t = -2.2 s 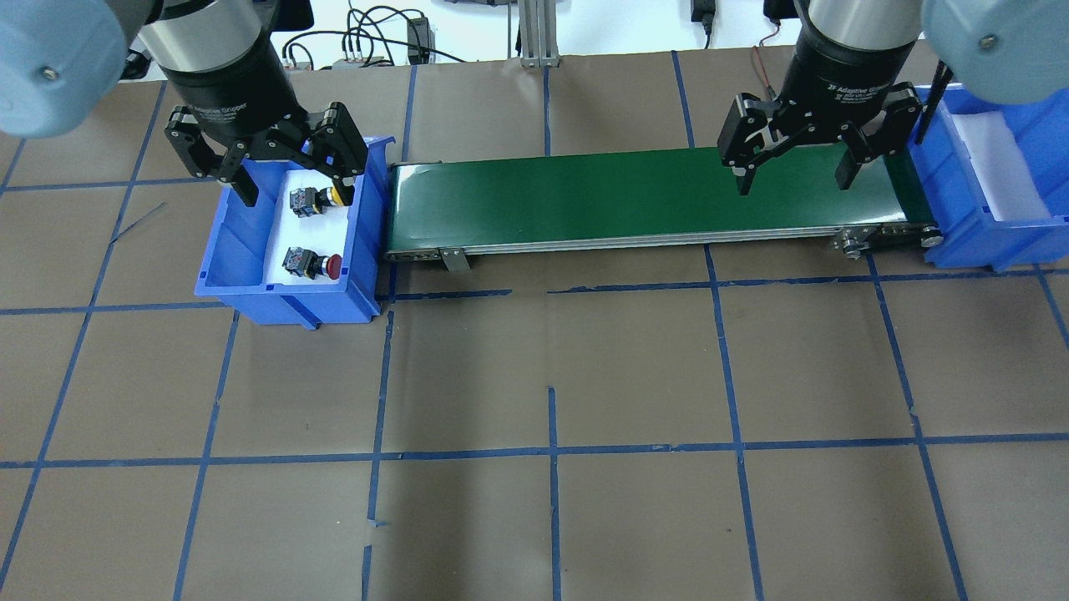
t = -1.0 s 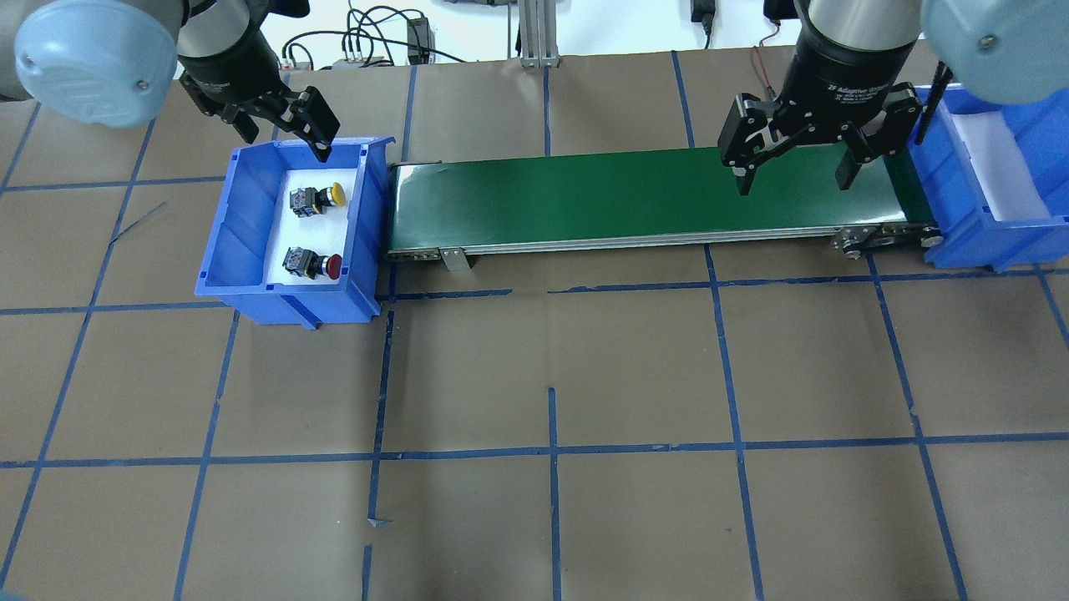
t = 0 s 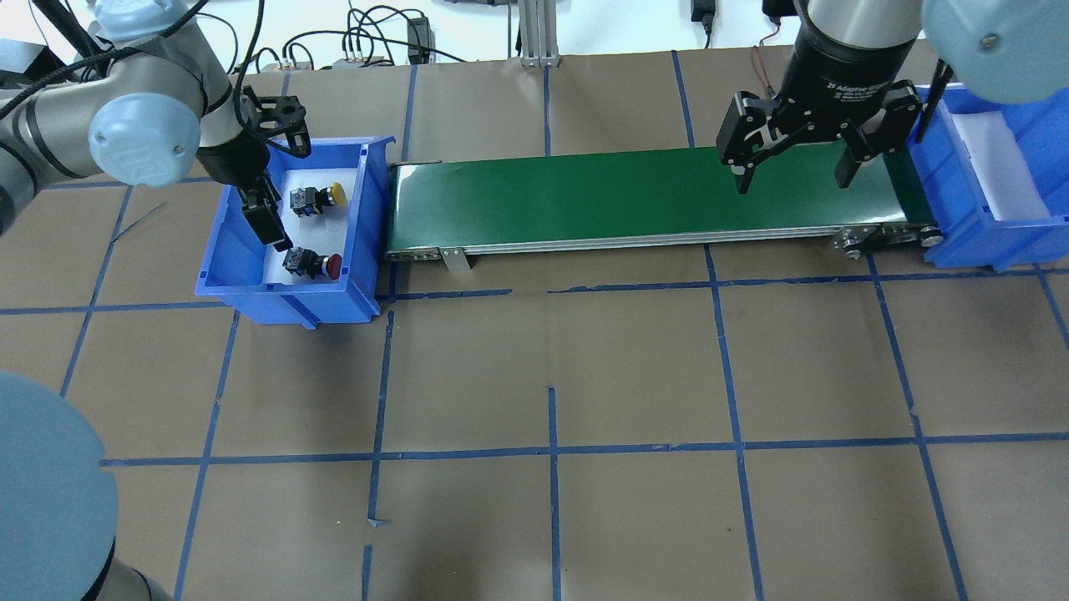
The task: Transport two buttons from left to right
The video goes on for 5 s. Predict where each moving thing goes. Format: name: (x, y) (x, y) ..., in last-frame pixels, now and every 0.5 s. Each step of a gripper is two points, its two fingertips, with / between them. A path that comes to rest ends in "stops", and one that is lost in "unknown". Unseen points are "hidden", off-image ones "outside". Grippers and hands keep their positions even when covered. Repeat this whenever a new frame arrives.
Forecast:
red-capped push button: (312, 264) (312, 264) (312, 264) (312, 251) (326, 212) (363, 156) (421, 149) (480, 183) (496, 191) (506, 192) (515, 191)
robot's left gripper: (273, 202)/(284, 245) (292, 224)/(295, 265) (302, 242)/(305, 280) (307, 248)/(309, 271) (293, 167)/(307, 188) (338, 119)/(366, 129) (423, 153)/(455, 149) (472, 195)/(503, 189) (461, 196)/(510, 185) (382, 137)/(441, 127) (290, 102)/(341, 120)

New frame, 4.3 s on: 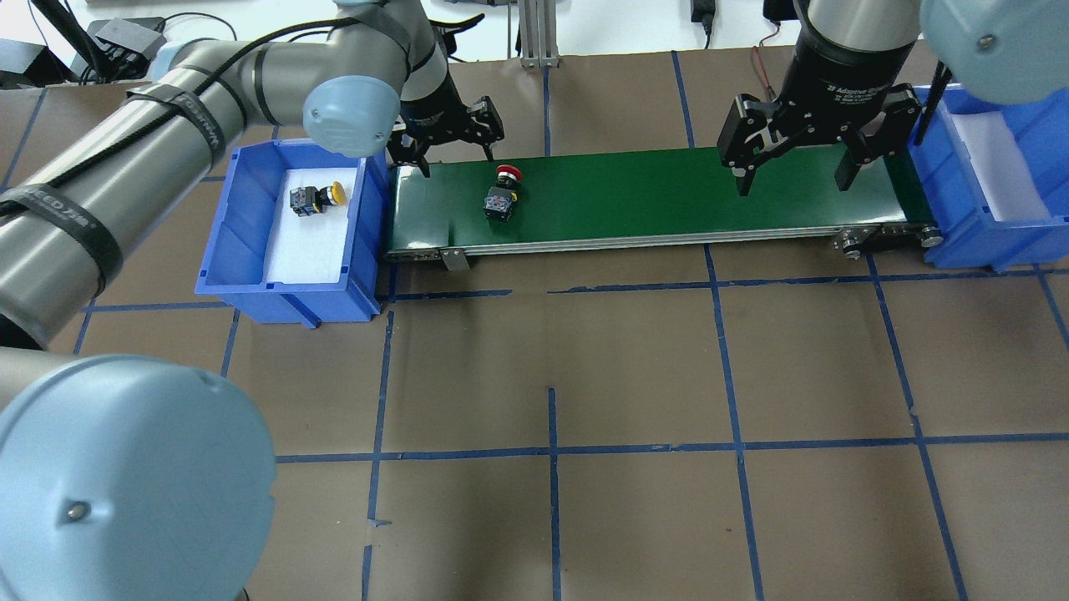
red-capped push button: (503, 192) (511, 191) (520, 191) (528, 190) (537, 190) (546, 190) (554, 190) (561, 189) (569, 188) (577, 188) (585, 187)
yellow-capped push button: (317, 199) (317, 199) (317, 199) (317, 199) (317, 199) (308, 175) (345, 162) (397, 154) (430, 158) (446, 172) (462, 186)
robot's left gripper: (431, 171)/(488, 156) (321, 108)/(379, 112) (277, 114)/(313, 146) (305, 171)/(320, 209) (314, 185)/(326, 220) (307, 183)/(318, 199) (282, 128)/(306, 133) (389, 134)/(417, 131) (440, 185)/(466, 179) (422, 192)/(475, 182) (382, 161)/(446, 148)

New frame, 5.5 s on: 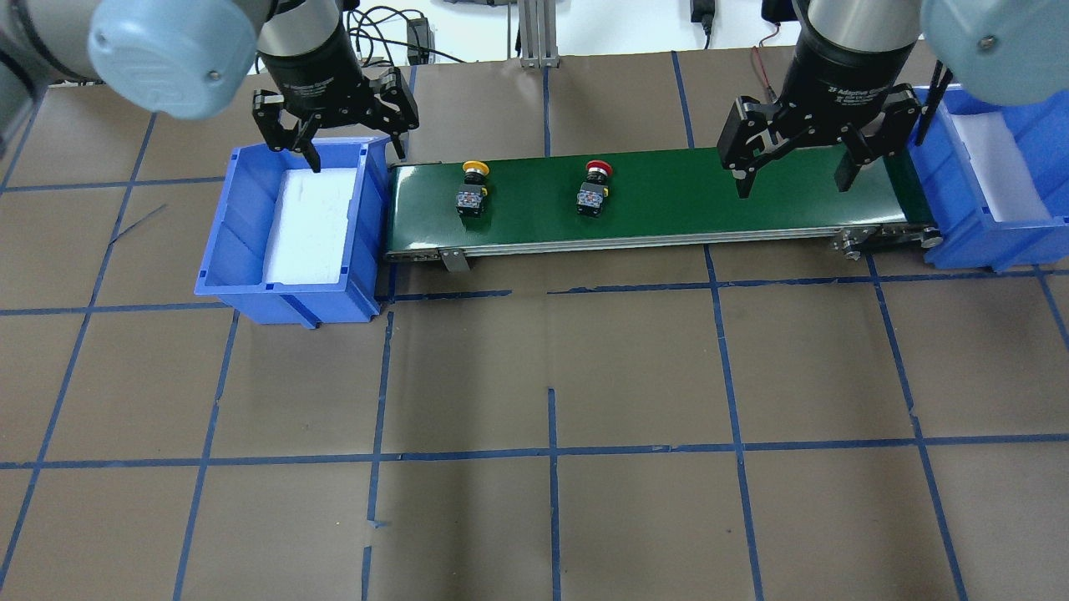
red-capped push button: (593, 187) (606, 187) (612, 185) (622, 185) (631, 185) (641, 185) (649, 184) (657, 184) (666, 184) (673, 184) (681, 183)
yellow-capped push button: (473, 189) (484, 187) (490, 187) (500, 186) (509, 186) (518, 185) (525, 185) (534, 184) (543, 183) (551, 182) (559, 182)
robot's left gripper: (305, 175)/(386, 164) (280, 232)/(363, 223) (262, 235)/(345, 229) stops
robot's right gripper: (747, 188)/(837, 182) (745, 161)/(834, 159) (742, 157)/(830, 156) (738, 169)/(822, 167) (711, 165)/(788, 162) (699, 157)/(773, 155) (680, 169)/(748, 168) (664, 180)/(729, 183) (655, 190)/(717, 196) (654, 192)/(715, 201) (654, 194)/(712, 204)

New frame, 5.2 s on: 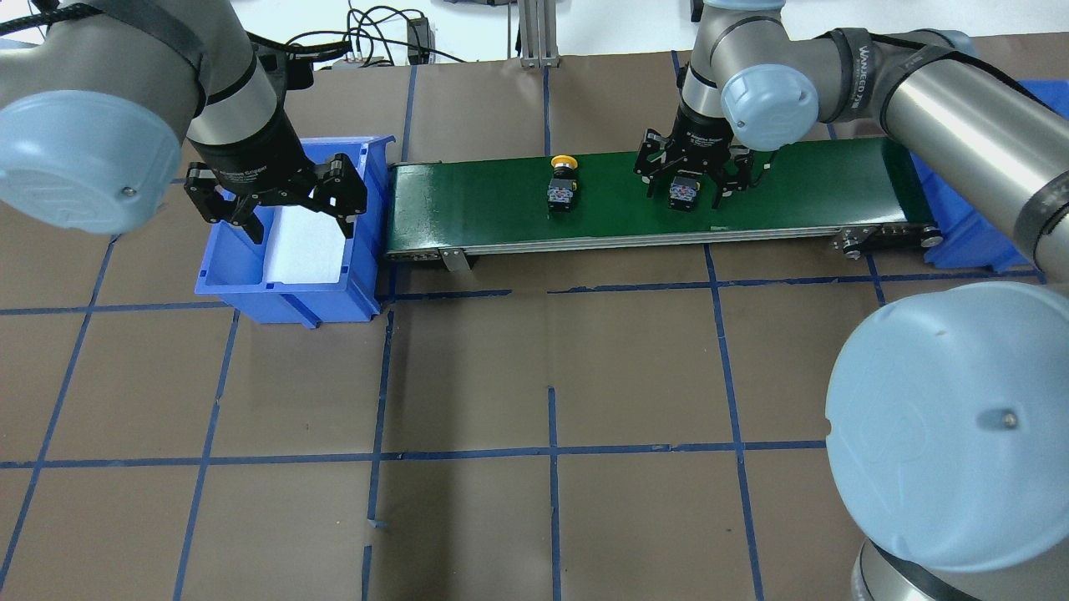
red-capped push button: (685, 182) (710, 165) (818, 125) (945, 93) (1006, 97) (998, 133) (999, 154) (995, 160) (991, 164) stops
yellow-capped push button: (563, 182) (575, 182) (584, 181) (594, 180) (603, 180) (611, 179) (619, 179) (630, 178) (640, 177) (649, 177) (655, 177)
robot's right gripper: (658, 197)/(711, 206) (689, 187)/(715, 191) (788, 140)/(817, 142) (970, 108)/(1000, 105) (1000, 128)/(1027, 123) (993, 164)/(1018, 160) (999, 178)/(1023, 174) (997, 161)/(1039, 154) (972, 109)/(1023, 96) (861, 116)/(911, 101) (731, 151)/(785, 140)

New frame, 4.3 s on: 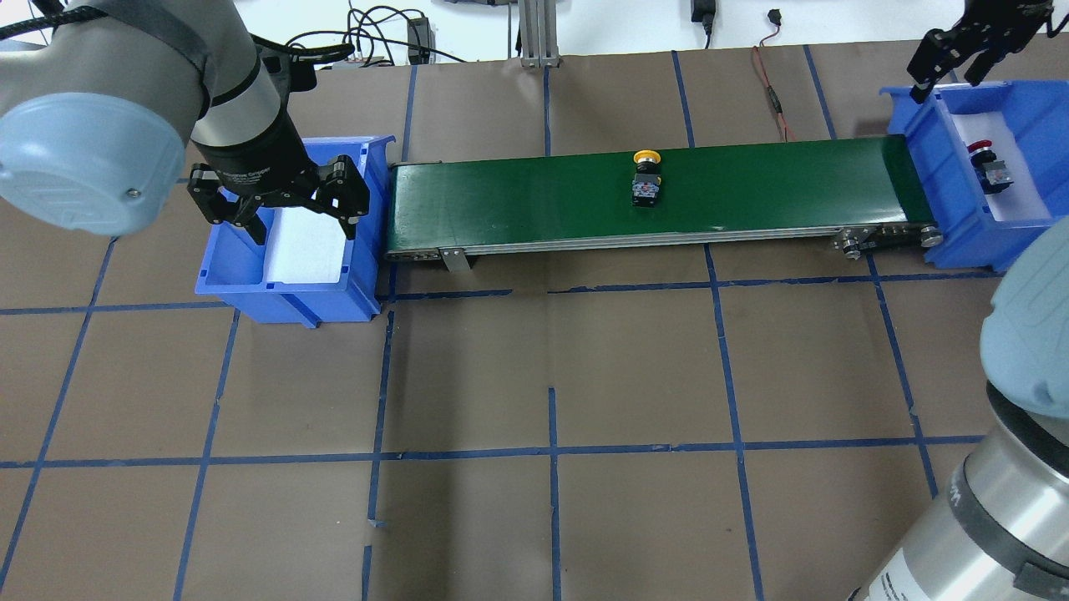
yellow-capped push button: (646, 177) (652, 177) (659, 177) (674, 177) (685, 176) (734, 158) (809, 127) (879, 113) (1006, 105) (971, 116) (974, 127)
robot's right gripper: (918, 98)/(969, 82) (781, 140)/(831, 127) (691, 165)/(745, 155) (656, 180)/(711, 174) (670, 187)/(721, 184) (695, 180)/(721, 179) (788, 137)/(817, 134) (967, 109)/(997, 104) (997, 119)/(1023, 114) (953, 134)/(977, 130) (966, 141)/(990, 137)

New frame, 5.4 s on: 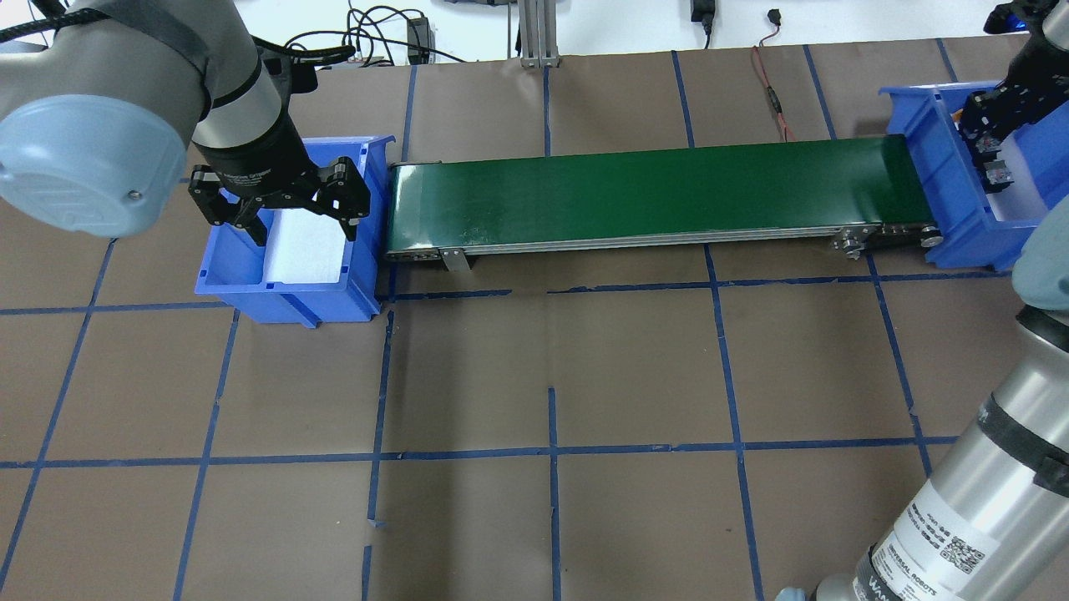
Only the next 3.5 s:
robot's right gripper: (969, 145)/(993, 141) (966, 150)/(991, 147) (963, 140)/(1013, 133) (984, 110)/(1045, 101) (913, 85)/(981, 71) (791, 103)/(874, 84) (690, 134)/(782, 123) (722, 165)/(811, 163)

